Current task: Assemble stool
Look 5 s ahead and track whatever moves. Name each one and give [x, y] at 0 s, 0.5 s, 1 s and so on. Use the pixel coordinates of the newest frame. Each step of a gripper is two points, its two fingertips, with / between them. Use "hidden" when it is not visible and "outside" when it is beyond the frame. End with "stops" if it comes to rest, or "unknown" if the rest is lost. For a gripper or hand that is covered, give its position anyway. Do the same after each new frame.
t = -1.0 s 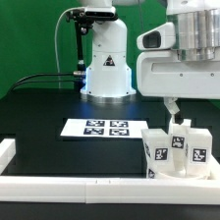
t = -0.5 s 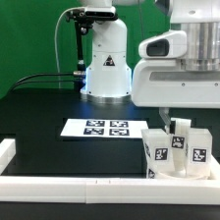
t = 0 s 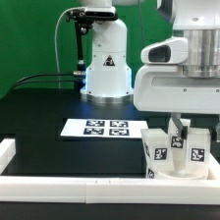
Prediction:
white stool leg: [198, 153] [201, 152] [203, 154] stops
gripper: [186, 138]/[213, 140] [194, 135]/[215, 140] [200, 137]/[210, 143] [205, 136]/[203, 143] [206, 135]/[204, 145] [201, 128]/[218, 140] [201, 127]/outside [197, 130]/outside [195, 133]/outside [191, 136]/outside [203, 149]/[216, 136]

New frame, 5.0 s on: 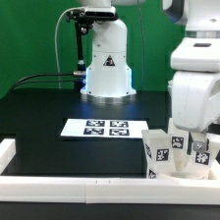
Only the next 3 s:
white stool leg: [202, 156] [202, 154] [197, 153] [191, 155] [177, 157] [171, 157] [167, 157]
white round stool seat with two legs: [175, 157] [174, 155] [171, 153] [173, 153] [179, 154] [181, 156] [182, 157]
gripper: [203, 149]/[216, 136] [208, 153]/[217, 145] [196, 152]/[211, 147] [181, 155]/[202, 152] [167, 152]/[190, 155] [158, 150]/[177, 157] [149, 143]/[172, 154]

